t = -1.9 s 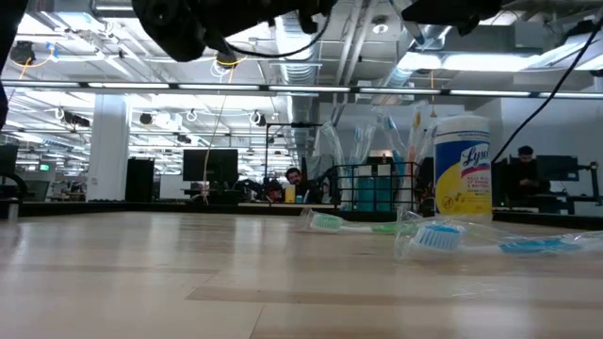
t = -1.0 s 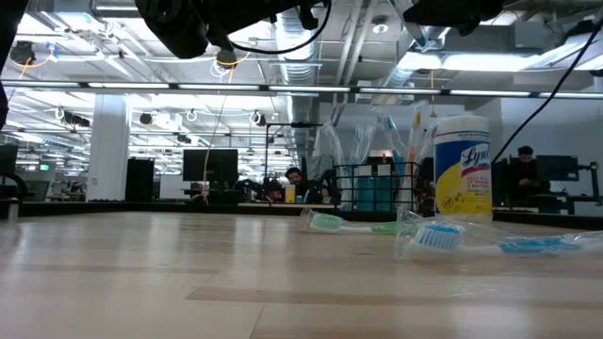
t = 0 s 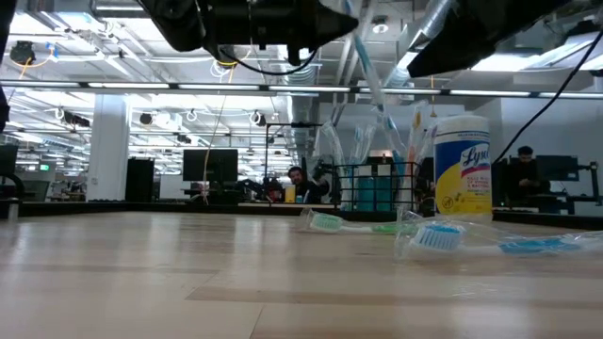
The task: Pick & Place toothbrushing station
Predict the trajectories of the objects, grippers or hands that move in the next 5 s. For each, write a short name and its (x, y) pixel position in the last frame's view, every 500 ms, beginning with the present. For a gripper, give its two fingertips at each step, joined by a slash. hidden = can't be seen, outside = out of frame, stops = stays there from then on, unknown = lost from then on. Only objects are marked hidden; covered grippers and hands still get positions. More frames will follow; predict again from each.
wrapped blue toothbrush: (361, 49) (344, 101) (336, 107) (338, 116) (343, 133) (347, 149) (350, 158) (348, 160) (344, 161) stops
robot's left gripper: (358, 21)/(358, 21) (337, 68)/(337, 67) (328, 77)/(329, 76) (334, 84)/(334, 84) (345, 109)/(345, 109) (349, 130)/(349, 130) (352, 139)/(355, 138) (348, 145)/(355, 144) (338, 125)/(347, 123) (348, 111)/(355, 108) (344, 133)/(350, 131)
robot's right gripper: (408, 70)/(411, 75) (408, 84)/(411, 87) (404, 90)/(409, 93) (402, 91)/(407, 93) (401, 90)/(407, 92) (399, 87)/(404, 89) (401, 91)/(406, 92) stops

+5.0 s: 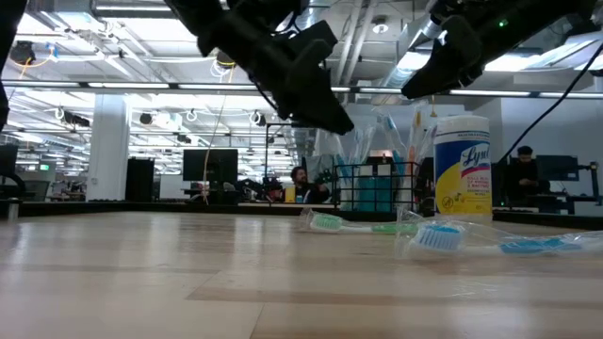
wrapped green toothbrush: (362, 225) (362, 225) (362, 225) (362, 225) (367, 226) (353, 199) (318, 157) (310, 146) (310, 137) (319, 122) (320, 111)
robot's left gripper: (346, 131)/(352, 128) (329, 161)/(332, 157) (307, 198)/(309, 198) (308, 235)/(312, 242) (306, 242)/(306, 242) (303, 190)/(303, 190) (312, 106)/(312, 106) (311, 67)/(311, 67) (317, 58)/(317, 58) (326, 34)/(326, 34) (328, 27)/(328, 27)
robot's right gripper: (403, 93)/(407, 97) (403, 93)/(407, 96) (403, 93)/(407, 97) (402, 92)/(406, 96) (402, 93)/(406, 96) (400, 100)/(400, 104) (364, 110)/(359, 109) (333, 96)/(331, 95) (329, 88)/(326, 91) (323, 72)/(319, 78) (318, 70)/(318, 71)

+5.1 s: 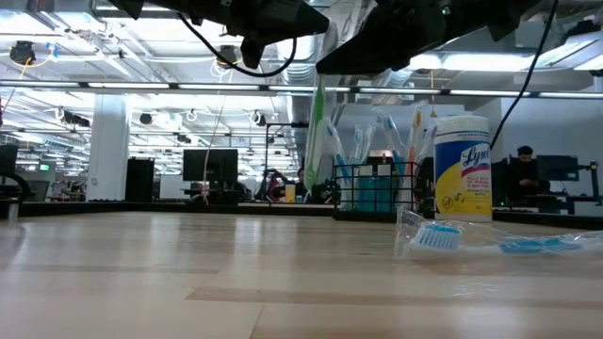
wrapped green toothbrush: (318, 109) (318, 107) (332, 94) (357, 83) (380, 90) (403, 97) (404, 105) (405, 117) (407, 131) (406, 141) (399, 155)
robot's left gripper: (328, 26)/(328, 26) (328, 24)/(328, 22) outside stops
robot's right gripper: (318, 69)/(318, 70) (318, 70)/(318, 70) (330, 57)/(330, 57) (357, 45)/(357, 45) (385, 48)/(385, 48) (400, 69)/(400, 69) (400, 80)/(400, 80) (399, 90)/(399, 90) (403, 115)/(403, 115) (400, 123)/(400, 123) (392, 141)/(392, 141)

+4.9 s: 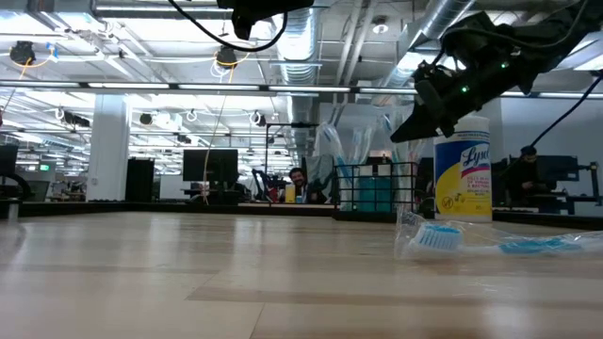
wrapped blue and white toothbrush: (504, 241) (504, 241) (504, 241) (504, 241) (504, 241) (504, 241) (504, 241) (504, 241) (498, 239) (490, 235) (458, 169)
robot's right gripper: (392, 140)/(392, 140) (391, 137)/(393, 139) (390, 133)/(394, 136) (390, 110)/(395, 115) (401, 95)/(403, 101) (418, 85)/(413, 92) (512, 139)/(493, 149) outside/(578, 217) outside/(577, 256) (582, 251)/(580, 251) (525, 194)/(525, 194)

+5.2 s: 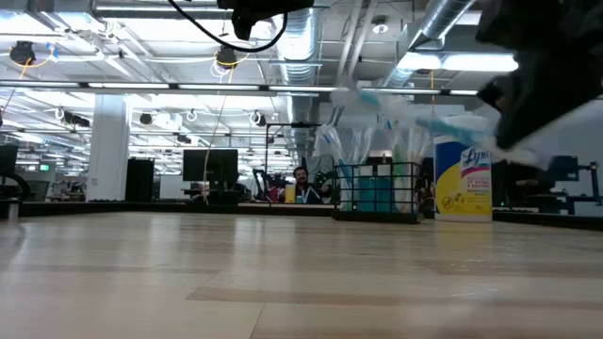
wrapped blue and white toothbrush: (437, 125) (411, 49) (399, 14) (397, 7) (384, 4) (369, 4) (366, 3) (363, 5) (365, 75) (373, 162) (382, 232)
robot's left gripper: outside outside outside outside outside outside outside outside outside outside (350, 67)/(350, 66)
robot's right gripper: (500, 148)/(500, 148) (448, 61)/(448, 61) (417, 21)/(417, 21) (409, 14)/(409, 14) (403, 9)/(403, 9) (380, 21)/(380, 21) (377, 21)/(377, 21) (371, 30)/(371, 30) (374, 34)/(372, 39) (392, 74)/(390, 78) (421, 110)/(415, 115)

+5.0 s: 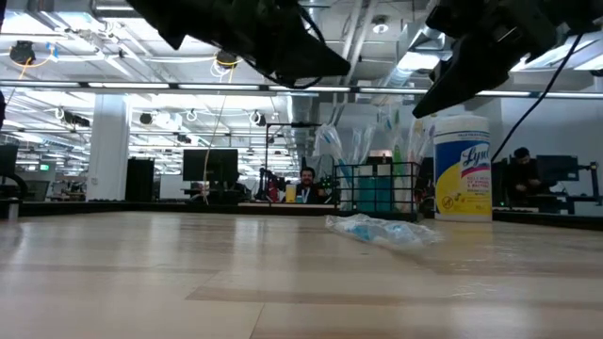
wrapped blue and white toothbrush: (382, 232) (382, 232) (382, 232) (382, 232) (373, 232) (366, 232) (373, 202) (388, 149) (387, 122) (379, 113) (369, 105)
robot's left gripper: (350, 67)/(350, 66) (385, 140)/(384, 140) (390, 184)/(390, 184) (391, 187)/(378, 192) (393, 231)/(371, 243) (385, 240)/(384, 241) (392, 219)/(392, 219) (419, 126)/(419, 126) (413, 93)/(413, 93) (398, 92)/(398, 92) (385, 73)/(385, 73)
robot's right gripper: (421, 110)/(415, 115) (438, 132)/(432, 135) (444, 137)/(438, 141) stops

